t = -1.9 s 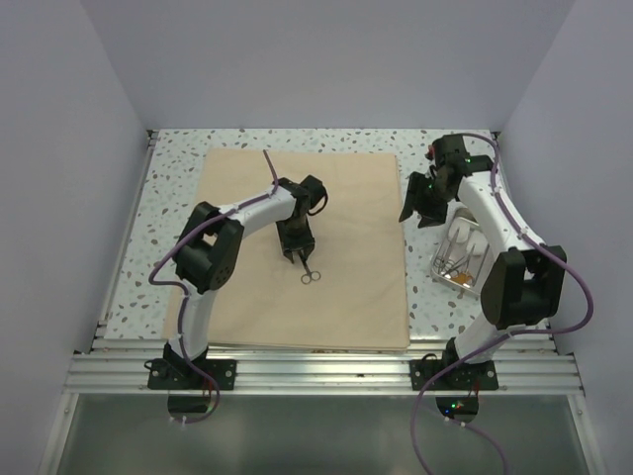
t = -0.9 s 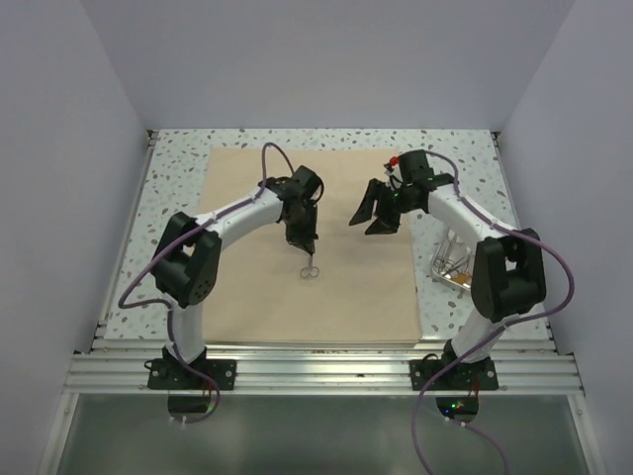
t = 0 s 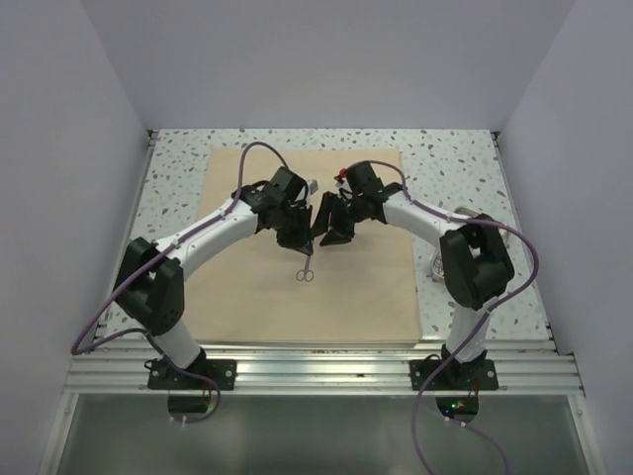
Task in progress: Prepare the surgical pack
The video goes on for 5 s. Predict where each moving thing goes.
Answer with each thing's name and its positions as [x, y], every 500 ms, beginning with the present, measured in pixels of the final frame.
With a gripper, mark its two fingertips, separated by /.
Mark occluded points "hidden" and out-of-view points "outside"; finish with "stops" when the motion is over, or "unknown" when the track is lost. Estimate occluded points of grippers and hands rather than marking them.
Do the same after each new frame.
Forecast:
steel scissors: [307, 265] [372, 259] [438, 252] [455, 253] [454, 254] [449, 247] [422, 223] [343, 233] [291, 245] stops
metal instrument tray: [468, 251] [468, 251] [468, 251] [468, 251] [468, 251] [464, 244] [438, 221] [360, 229] [309, 239] stops
robot's left gripper: [311, 252]/[311, 252] [302, 248]/[316, 249] [278, 250]/[292, 250] [277, 253]/[290, 253] [278, 253]/[291, 253] [275, 252]/[288, 252] [262, 240]/[277, 238] [242, 238]/[257, 234] [237, 246]/[252, 241] [242, 246]/[242, 246] [241, 249]/[241, 249]
robot's right gripper: [308, 238]/[320, 244] [325, 238]/[325, 238] [470, 222]/[470, 222] [454, 236]/[466, 243] [489, 248]/[511, 260] [484, 264]/[488, 266] [477, 242]/[478, 243] [359, 247]/[361, 248] [323, 250]/[332, 256] [347, 203]/[359, 205] [358, 193]/[358, 193]

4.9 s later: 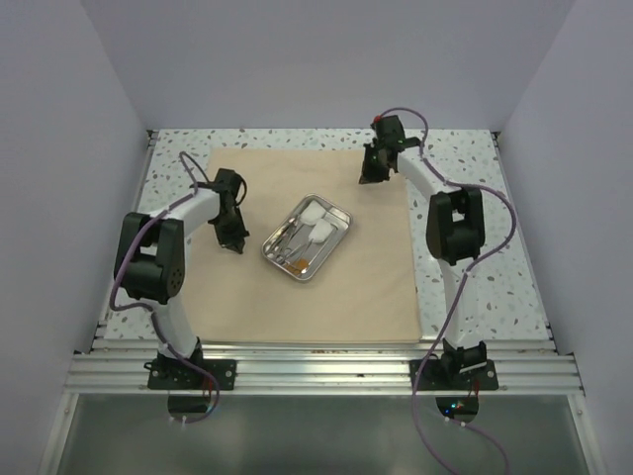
steel scissors: [290, 243] [292, 233] [294, 222] stops
beige wrapping cloth: [303, 246] [309, 243] [314, 239] stops
robot's left gripper: [241, 251]/[241, 251] [247, 233]/[249, 233] [268, 192]/[278, 189] [240, 209]/[255, 205] [219, 208]/[236, 203] [210, 208]/[228, 203] [206, 214]/[226, 209] [233, 233]/[234, 233] [248, 225]/[248, 225] [266, 224]/[266, 224] [259, 218]/[264, 217]
robot's right gripper: [361, 182]/[361, 182] [374, 210]/[374, 210] [380, 237]/[381, 238] [374, 203]/[392, 206] [363, 215]/[378, 217] [355, 224]/[369, 224] [341, 244]/[365, 234] [350, 265]/[370, 258] [376, 259]/[396, 258] [352, 274]/[375, 269] [358, 241]/[380, 244]

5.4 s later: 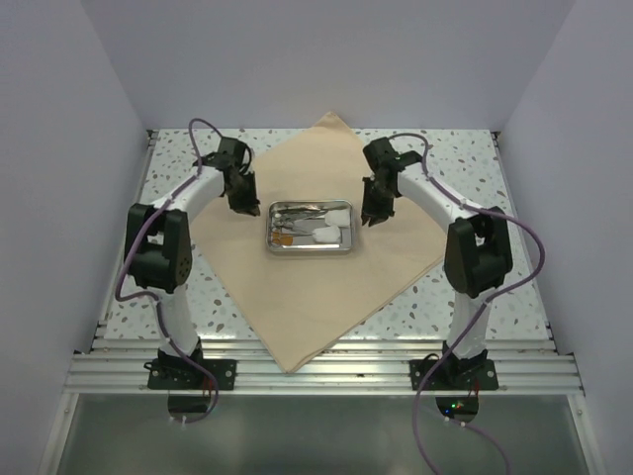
robot's left gripper: [257, 214]/[259, 213] [266, 219]/[267, 219] [270, 212]/[271, 212] [267, 214]/[269, 214] [263, 218]/[268, 217] [236, 215]/[246, 211] [206, 223]/[214, 218] [192, 238]/[200, 231] stops
robot's right gripper: [364, 224]/[369, 224] [358, 239]/[360, 239] [352, 247]/[354, 247] [354, 235]/[356, 235] [356, 234]/[358, 234] [365, 222]/[384, 219] [290, 340]/[306, 316] [278, 366]/[288, 349] [279, 374]/[287, 362] [286, 364]/[287, 362] [295, 295]/[295, 295]

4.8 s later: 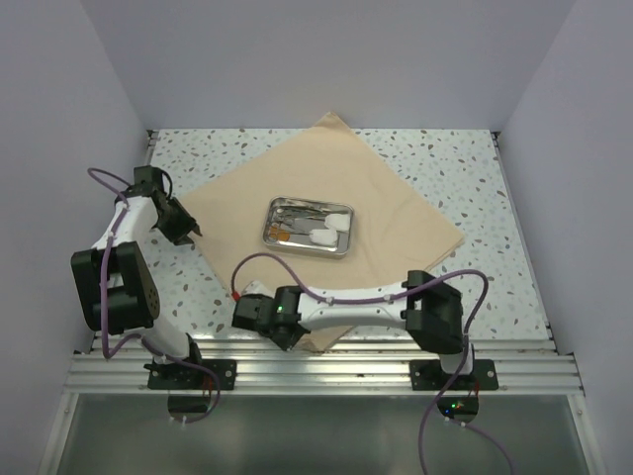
beige wrapping cloth: [315, 237] [317, 214] [318, 206] stops
robot's left gripper: [193, 240]/[200, 235] [191, 229]/[198, 223] [189, 225]/[196, 219] [188, 222]/[195, 217] [188, 224]/[195, 218] [180, 207]/[193, 196] [174, 200]/[191, 187] [174, 203]/[191, 190] [172, 207]/[189, 193] stops
robot's right gripper: [292, 335]/[292, 335] [311, 200]/[311, 200] [311, 171]/[311, 171] [321, 167]/[321, 167] [319, 174]/[320, 174] [312, 186]/[324, 184] [318, 183]/[323, 183] [318, 191]/[318, 191] [318, 190]/[319, 190] stops

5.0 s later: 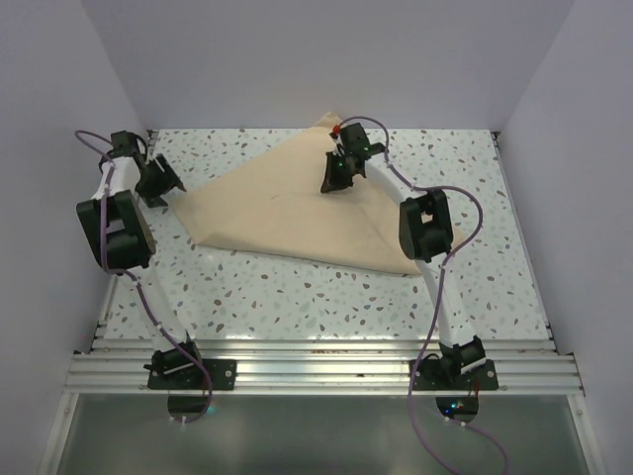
beige wrapping cloth: [318, 205] [318, 205] [318, 205] [318, 206] [316, 207] [318, 206] [328, 205] [347, 203] stops
robot's left gripper: [168, 203]/[184, 190] [169, 204]/[185, 191] [174, 203]/[184, 196] [179, 206]/[179, 206] [179, 228]/[179, 228] [182, 214]/[182, 214] [244, 178]/[244, 178] [306, 163]/[306, 163] [330, 169]/[330, 169] [335, 169]/[335, 169] [345, 177]/[345, 177]
robot's right gripper: [323, 191]/[323, 191] [321, 192]/[322, 192] [320, 193]/[320, 193] [319, 193]/[319, 193] [317, 195]/[317, 195] stops

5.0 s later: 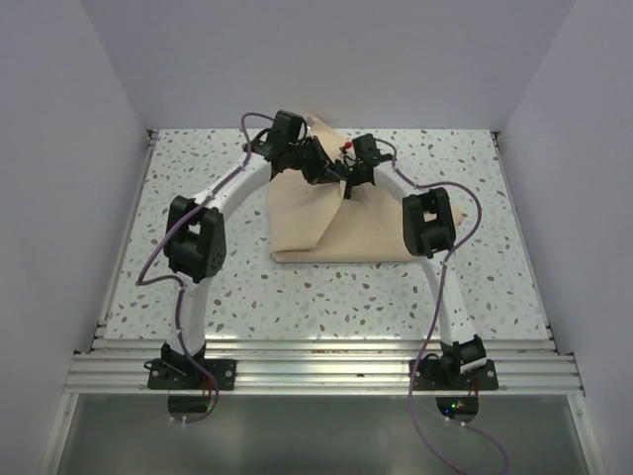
robot's left gripper: [346, 178]/[346, 178] [354, 185]/[354, 185] [352, 200]/[363, 191] [328, 201]/[335, 198] [317, 244]/[319, 243] [325, 229]/[334, 228] [370, 237]/[375, 238] [370, 238]/[374, 238] [374, 239]/[377, 240] [373, 247]/[375, 247] [372, 247]/[374, 247]
robot's right gripper: [316, 199]/[316, 199] [346, 183]/[346, 183] [362, 182]/[362, 182] [385, 181]/[385, 182] [430, 207]/[433, 210] [438, 215]/[453, 226] [444, 217]/[461, 232] [444, 210]/[452, 218] [446, 217]/[447, 218] [438, 208]/[439, 209] [429, 190]/[430, 191]

